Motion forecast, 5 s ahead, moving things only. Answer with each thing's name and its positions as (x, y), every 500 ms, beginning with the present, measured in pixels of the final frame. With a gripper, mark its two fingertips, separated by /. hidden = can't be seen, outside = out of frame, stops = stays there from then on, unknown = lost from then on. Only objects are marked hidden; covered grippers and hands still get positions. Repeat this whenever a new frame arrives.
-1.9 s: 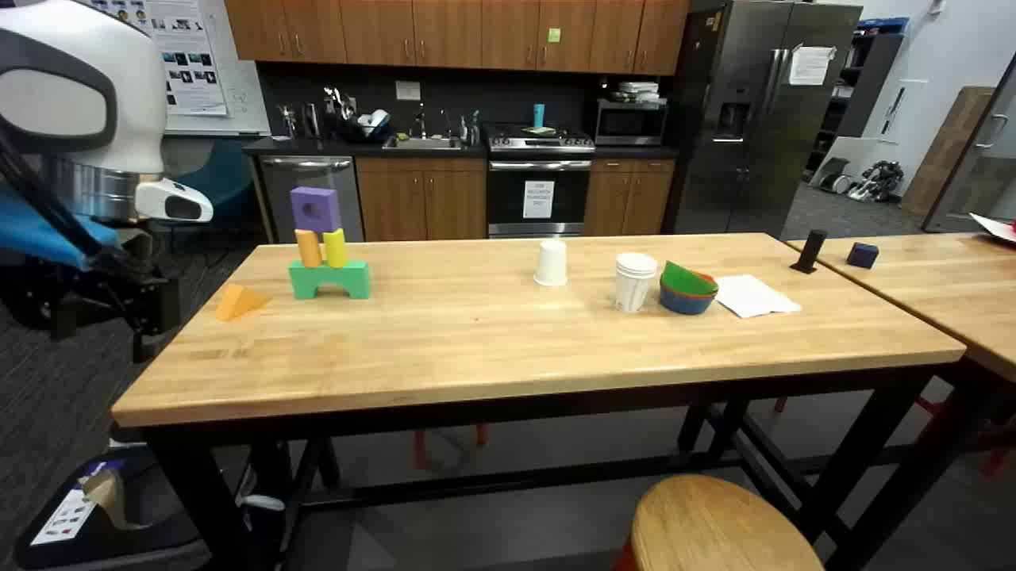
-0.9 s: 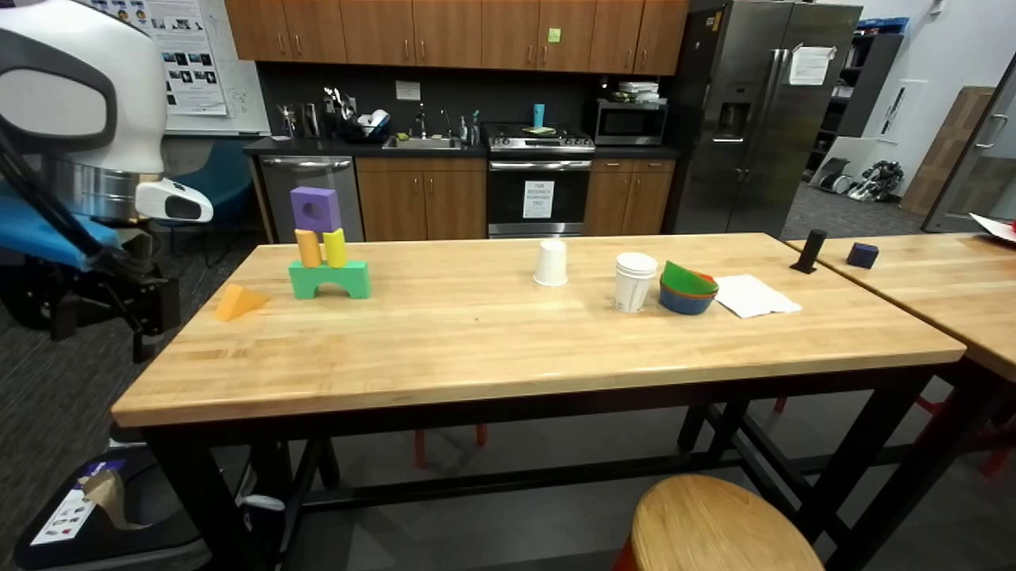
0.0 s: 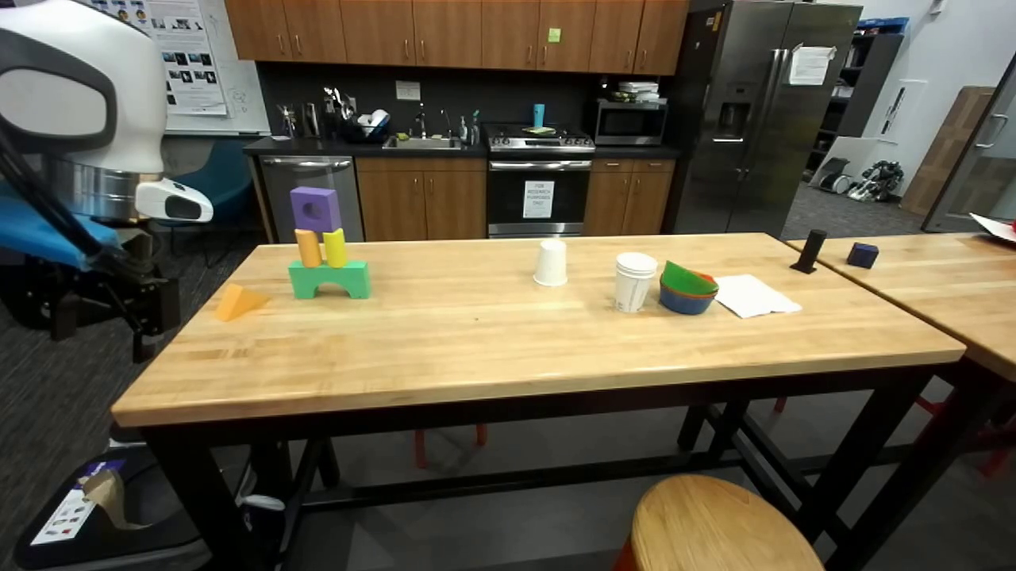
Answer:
black two-finger robot gripper: (59, 336)/(140, 362) (59, 341)/(140, 365) (63, 345)/(141, 366) (67, 350)/(143, 368) (76, 354)/(149, 368) (97, 354)/(168, 364) (114, 341)/(181, 350) (116, 319)/(182, 328) (123, 312)/(185, 320) (131, 309)/(192, 316) (139, 305)/(200, 312)

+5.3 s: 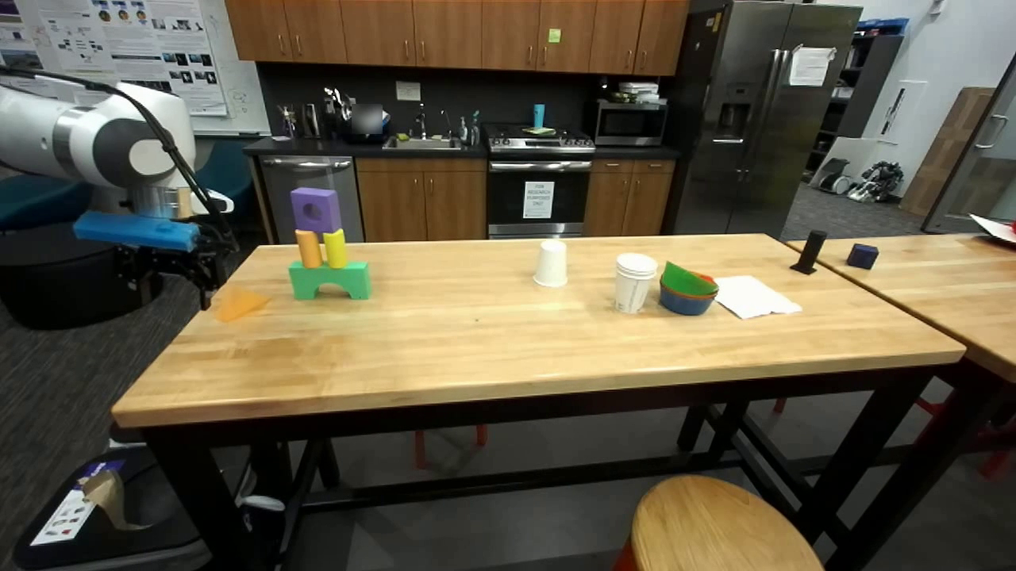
black two-finger robot gripper: (144, 303)/(205, 309) (159, 292)/(217, 298) (168, 285)/(225, 292) (169, 283)/(220, 290) (170, 279)/(221, 287) (188, 278)/(237, 286) stops

